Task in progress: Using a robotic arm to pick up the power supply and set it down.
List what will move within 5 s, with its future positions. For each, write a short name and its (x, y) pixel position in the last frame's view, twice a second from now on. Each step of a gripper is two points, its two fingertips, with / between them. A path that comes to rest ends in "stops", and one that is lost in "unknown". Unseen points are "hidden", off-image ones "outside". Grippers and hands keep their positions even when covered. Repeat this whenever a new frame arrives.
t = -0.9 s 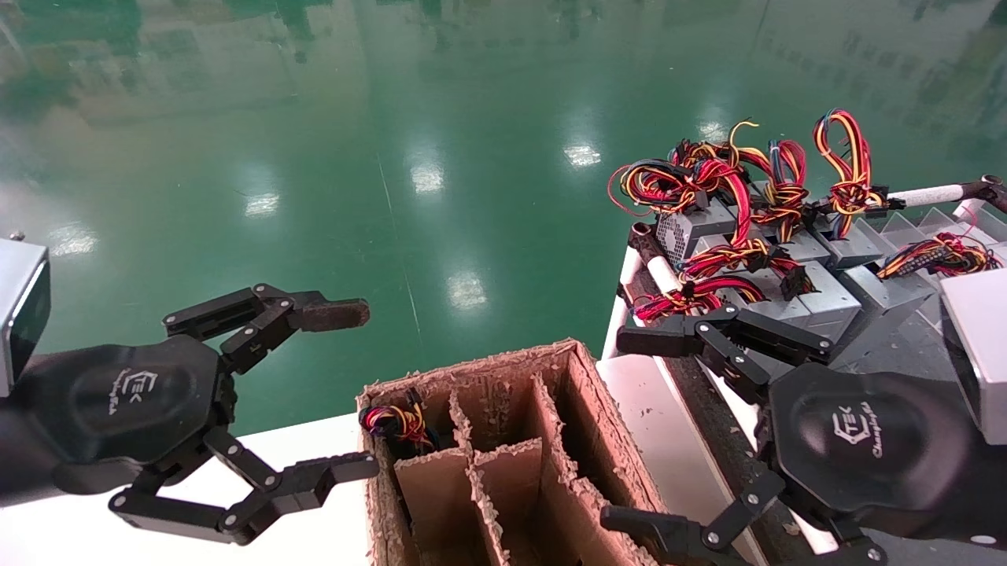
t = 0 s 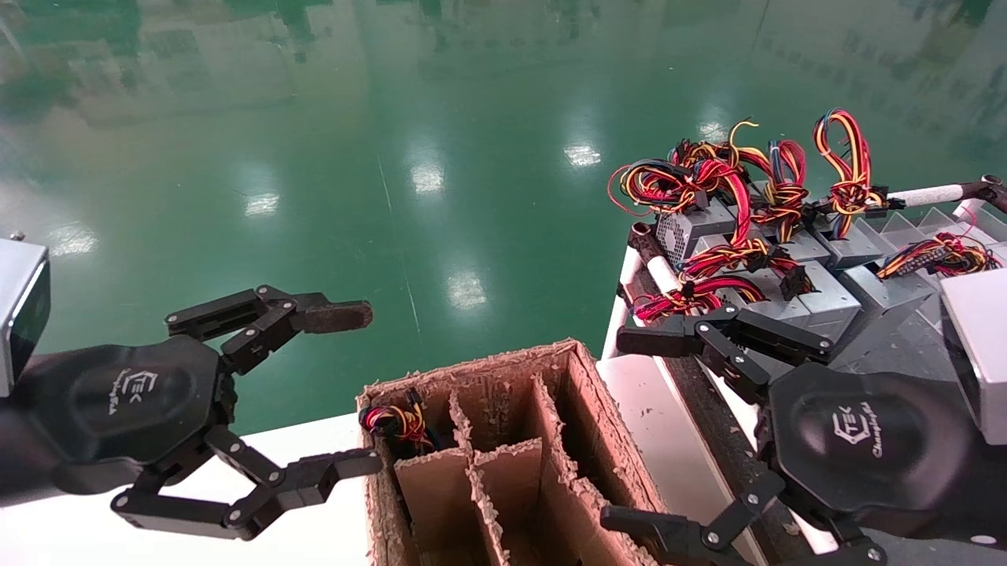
robot's left gripper: (372, 460)/(371, 307) (384, 441)/(382, 318) (399, 403)/(397, 344) (402, 380)/(402, 365) (402, 376)/(402, 368) (402, 388)/(400, 357) (392, 424)/(389, 329) (376, 454)/(374, 310) (371, 462)/(369, 306) stops
robot's right gripper: (607, 515)/(616, 372) (607, 515)/(616, 372) (599, 470)/(615, 354) (541, 417)/(569, 341) (447, 425)/(481, 359) (390, 449)/(428, 382) (369, 471)/(406, 406) (371, 466)/(400, 419) (373, 446)/(387, 424) (375, 436)/(383, 423) (382, 401)/(386, 395)

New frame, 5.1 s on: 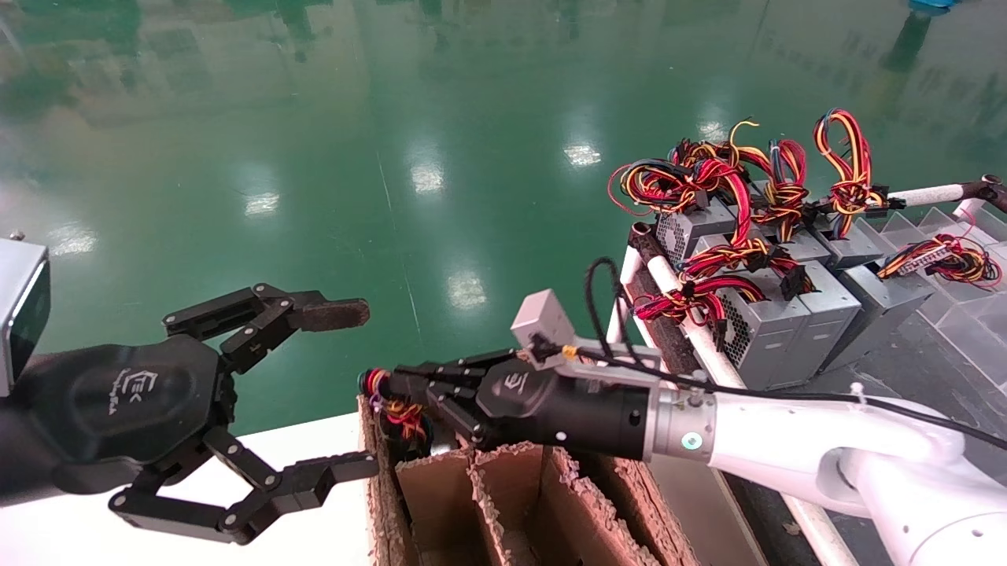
grey power supply with cable bundle: (431, 451) (441, 399) (488, 314) (641, 220) (773, 235) (859, 306) (860, 355) (818, 367) (807, 372) (796, 377) (791, 379)
robot's right gripper: (386, 390)/(389, 385) (418, 296)/(420, 293) (498, 157)/(501, 155) outside outside (992, 99)/(994, 96) (960, 206)/(962, 204) (881, 236)/(883, 234) (857, 241)/(859, 239) (861, 224)/(868, 217) (811, 241)/(827, 216)

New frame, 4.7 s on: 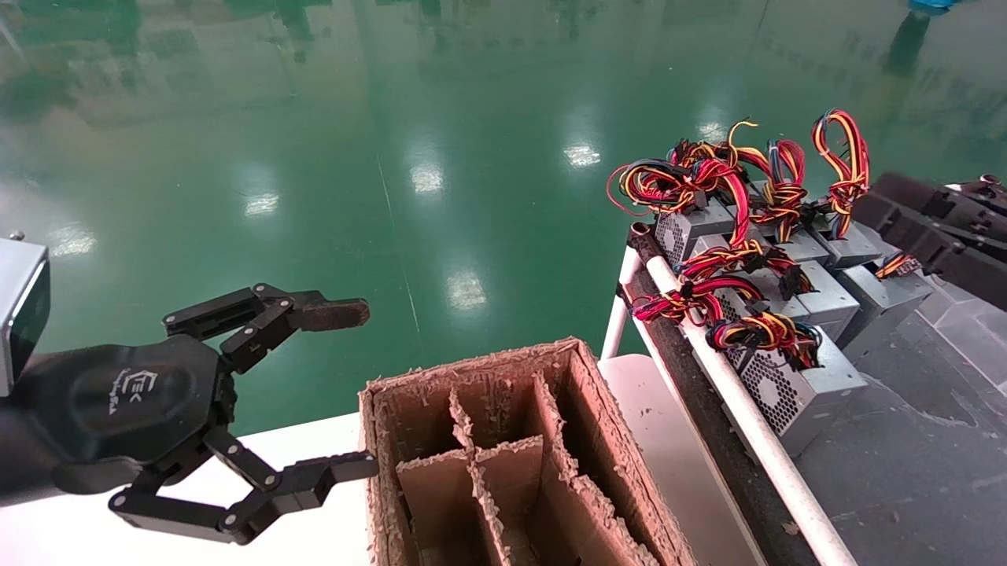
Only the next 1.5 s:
robot's right gripper: (849, 222)/(860, 210) (784, 261)/(803, 223) (723, 326)/(741, 254) (661, 412)/(674, 307)

